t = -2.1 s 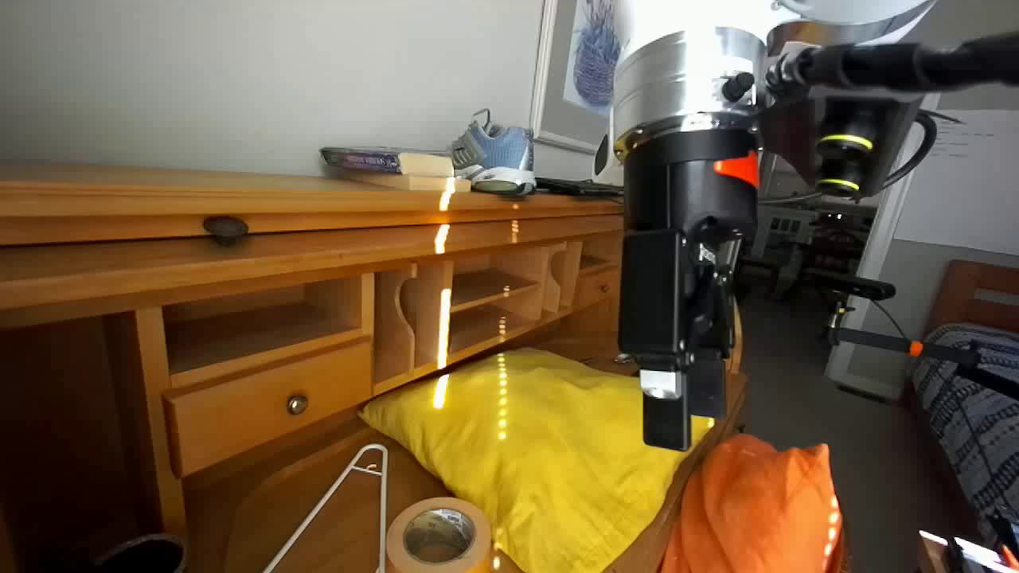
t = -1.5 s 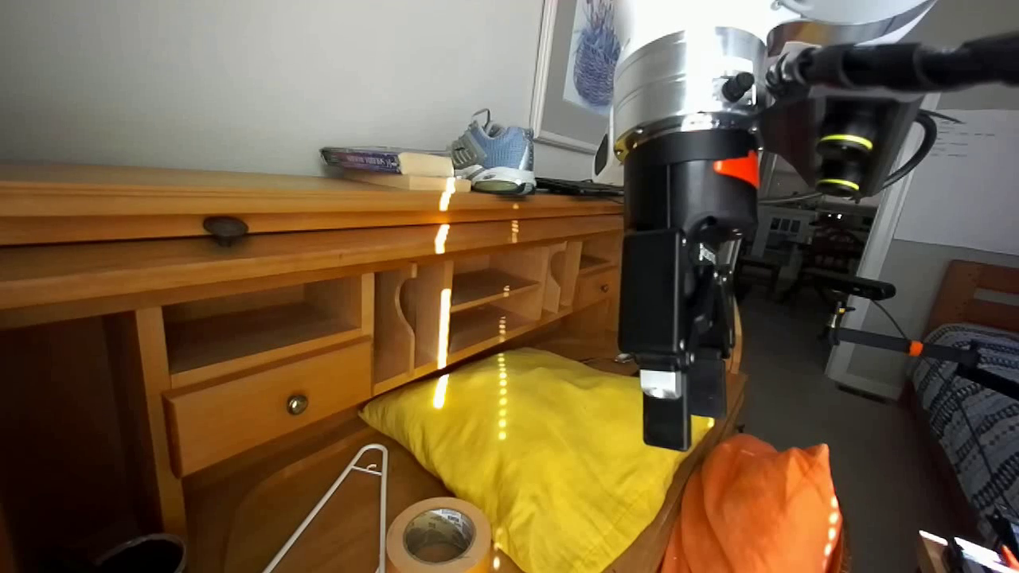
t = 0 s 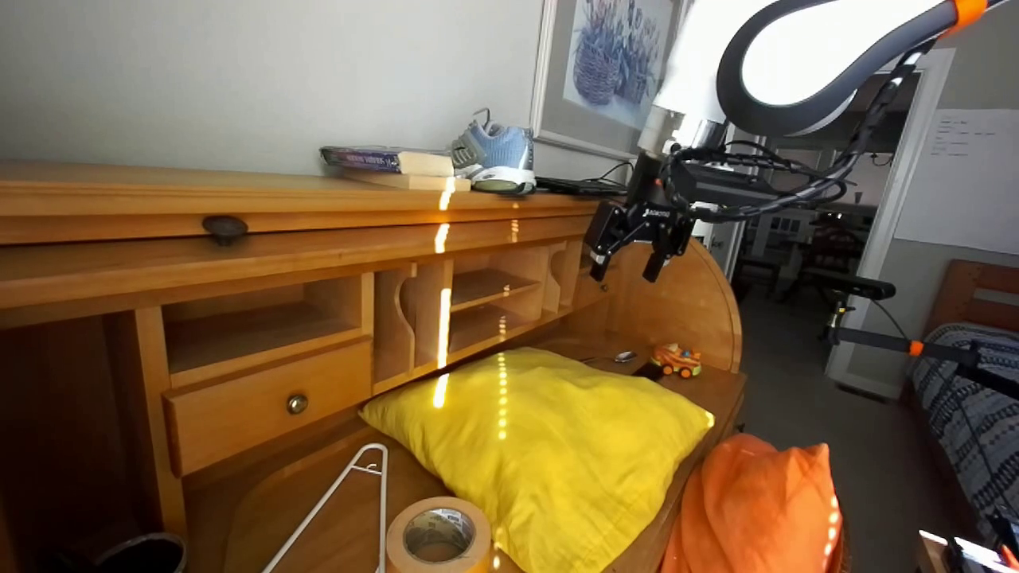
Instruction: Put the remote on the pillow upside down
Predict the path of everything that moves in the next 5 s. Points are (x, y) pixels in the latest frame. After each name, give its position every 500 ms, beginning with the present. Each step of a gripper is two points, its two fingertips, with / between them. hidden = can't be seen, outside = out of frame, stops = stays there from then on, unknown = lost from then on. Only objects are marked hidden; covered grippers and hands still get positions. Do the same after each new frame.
gripper: (646, 279)/(598, 279) (671, 269)/(623, 260) (710, 278)/(663, 269) (715, 285)/(668, 275) (717, 287)/(670, 278) (716, 309)/(670, 302) (701, 328)/(660, 322) (692, 341)/(653, 334) (681, 352)/(642, 345) (672, 366)/(634, 358) (668, 378)/(629, 371)

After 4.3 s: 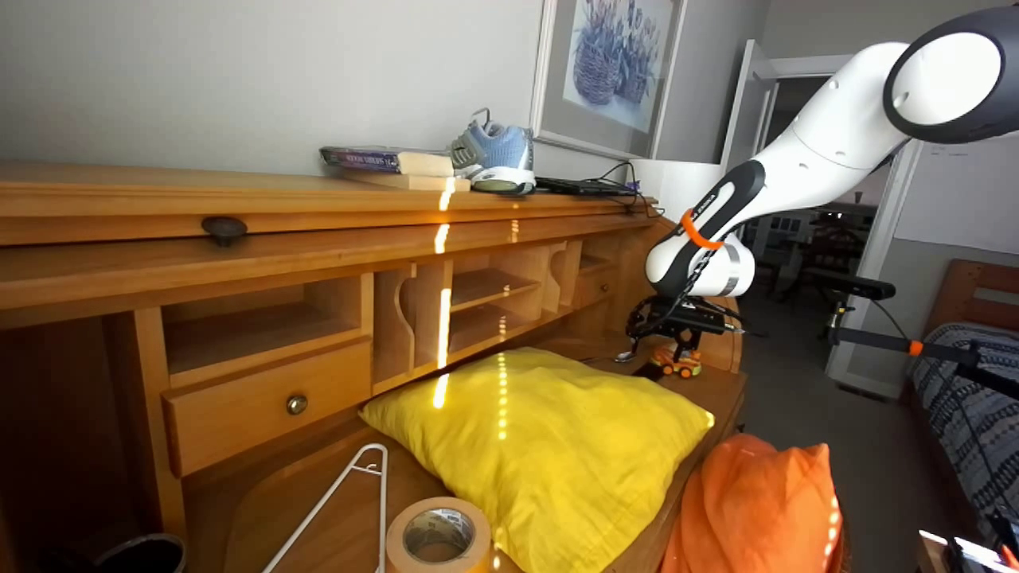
gripper: (675, 359)/(637, 351) (669, 373)/(631, 365) (664, 381)/(626, 374) (655, 383)/(618, 377) (649, 386)/(622, 382) (647, 384)/(625, 381) (635, 371)/(634, 371) (650, 369)/(640, 369) (666, 374)/(634, 373) (661, 381)/(624, 380) (659, 388)/(623, 388)

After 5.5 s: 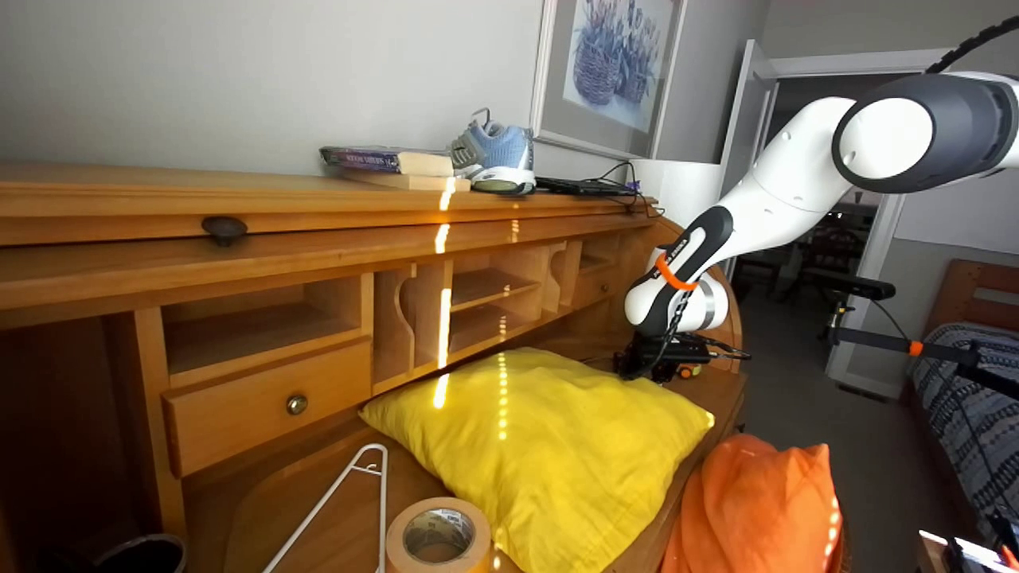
gripper: (651, 393)/(628, 393) (652, 389)/(629, 389) (654, 355)/(631, 355) (659, 333)/(636, 332) (666, 337)/(630, 336) (660, 358)/(626, 358) (646, 364)/(613, 364) (638, 377)/(606, 378) (627, 382)/(607, 383) (635, 384)/(615, 384) (645, 370)/(624, 369)

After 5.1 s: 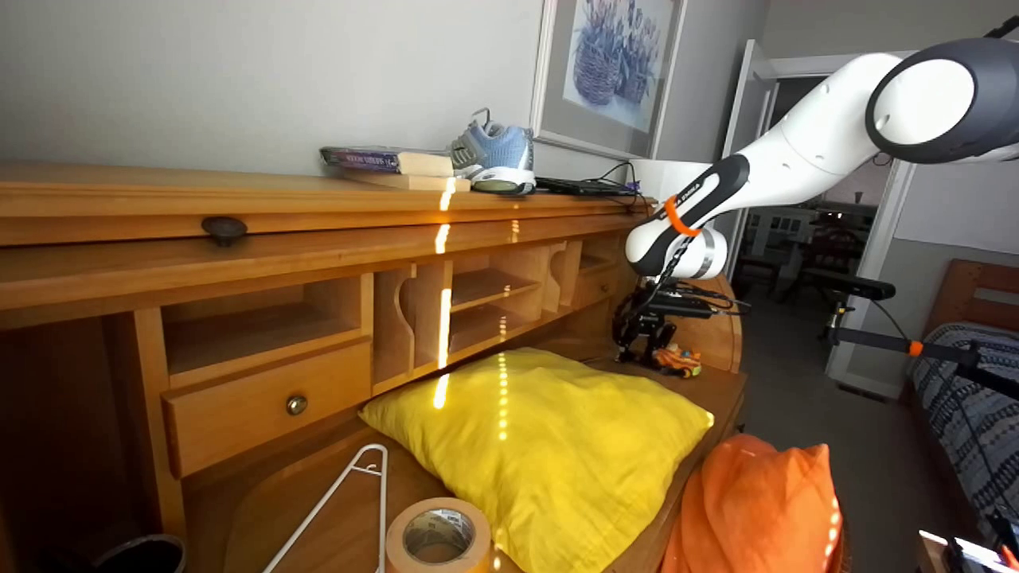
black remote control: (645, 364) (637, 335) (619, 357) (615, 384) (610, 395) stops
gripper: (646, 361)/(625, 360) (629, 329)/(608, 328) (602, 343)/(581, 345) (594, 362)/(571, 367) (622, 359)/(589, 367) (682, 370)/(647, 382) (698, 396)/(665, 411) (690, 414)/(658, 429) (661, 420)/(631, 435) (646, 417)/(618, 432) (640, 424)/(623, 434)

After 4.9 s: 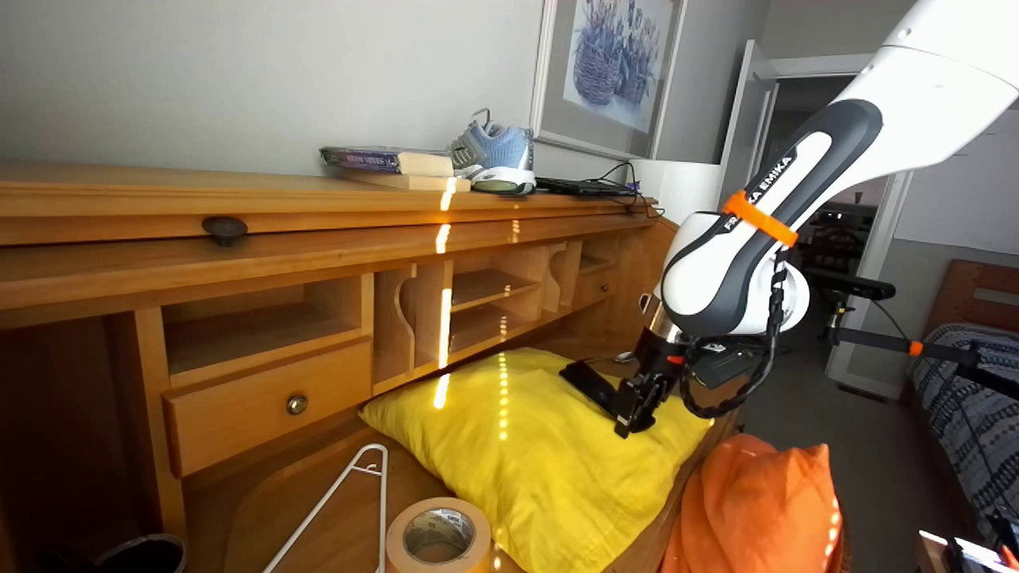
black remote control: (607, 395) (603, 389) (600, 377) (595, 370) (591, 370) (589, 374) (585, 381) (578, 390) (574, 395) stops
gripper: (640, 423)/(622, 434) (639, 416)/(621, 425) (638, 396)/(618, 402) (631, 377)/(611, 382) (635, 373)/(620, 385) (635, 382)/(630, 403) (619, 379)/(621, 404) (608, 397)/(616, 424) (594, 404)/(603, 431) (585, 391)/(593, 433) (583, 368)/(576, 408)

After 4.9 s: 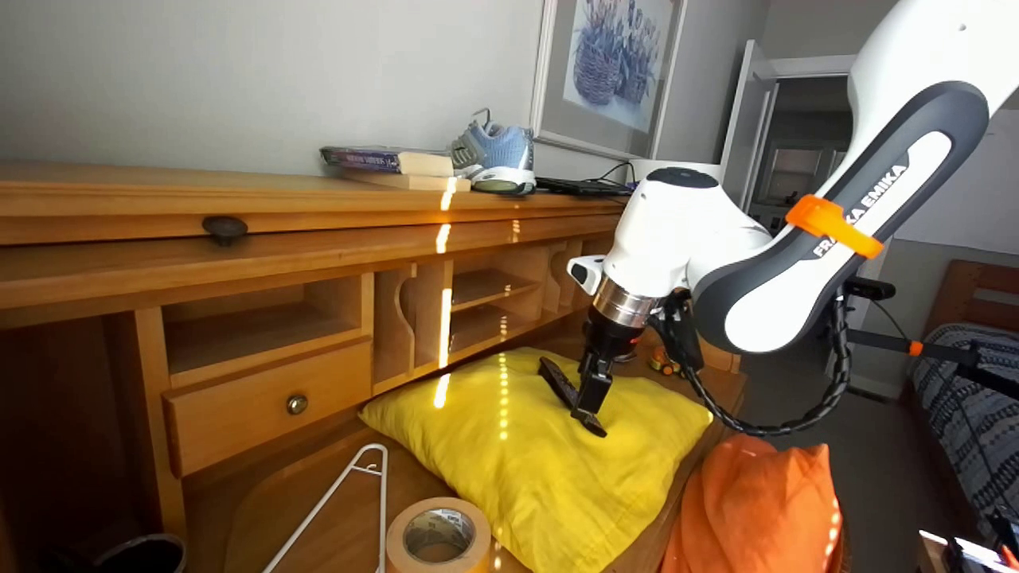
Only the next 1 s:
gripper: (583, 374)/(578, 415) (601, 332)/(577, 358) (636, 309)/(598, 322)

